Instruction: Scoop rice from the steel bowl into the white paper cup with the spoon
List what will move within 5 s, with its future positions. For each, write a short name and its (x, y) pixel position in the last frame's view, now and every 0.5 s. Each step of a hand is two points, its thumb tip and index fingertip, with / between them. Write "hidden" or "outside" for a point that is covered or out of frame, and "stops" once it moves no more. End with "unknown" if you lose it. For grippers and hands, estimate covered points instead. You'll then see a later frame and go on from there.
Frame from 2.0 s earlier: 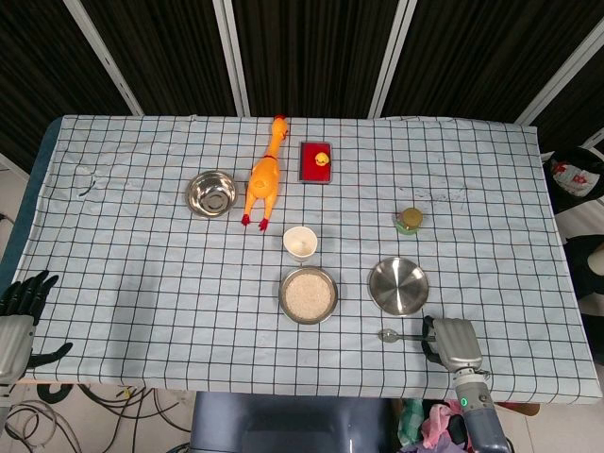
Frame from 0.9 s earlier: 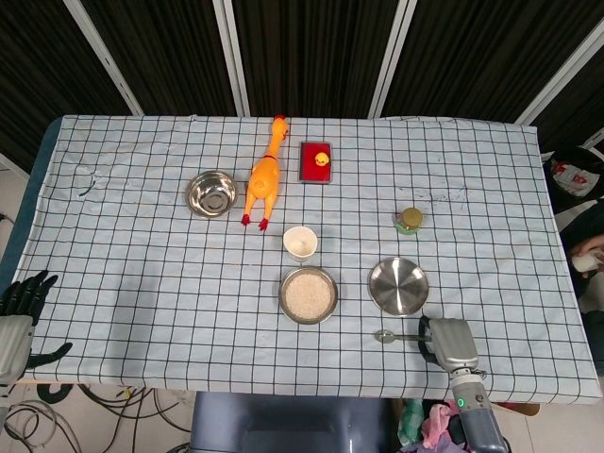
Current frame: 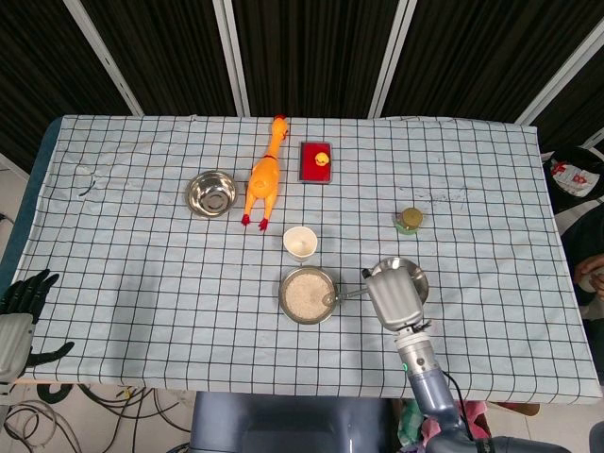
metal spoon: (352, 294) (327, 281) (316, 277) (321, 280) (327, 284) (330, 289) (333, 292) (333, 294) stops
right robot hand: (372, 291)/(366, 274) (335, 278)/(327, 262) (322, 273)/(314, 261) (326, 275)/(319, 265) (332, 280)/(325, 270) (336, 286)/(329, 276) (339, 290)/(332, 277) (340, 291)/(335, 276) (342, 293)/(337, 276) (343, 293)/(338, 276) (345, 295)/(342, 277)

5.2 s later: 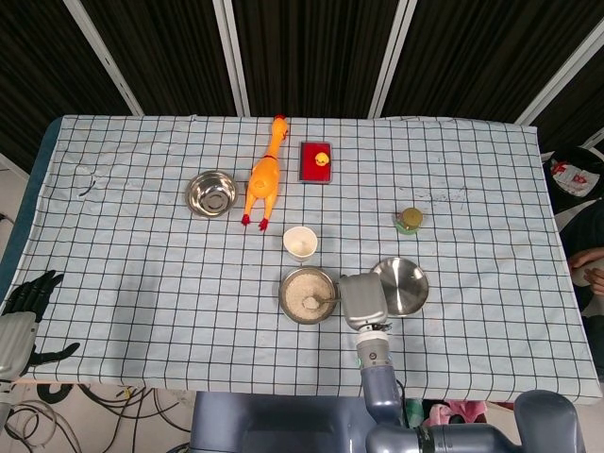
metal spoon: (334, 300) (334, 297) (331, 284) (331, 252) (335, 237) (333, 234) (323, 234) (316, 235) (361, 253) (409, 273) (421, 284)
right robot hand: (346, 296)/(343, 278) (348, 294)/(345, 275) (346, 282)/(343, 263) (347, 251)/(344, 232) (346, 236)/(345, 216) (340, 231)/(336, 212) (327, 230)/(318, 215) (321, 229)/(311, 218) (368, 249)/(361, 234) (417, 272)/(415, 253) (430, 284)/(429, 263)

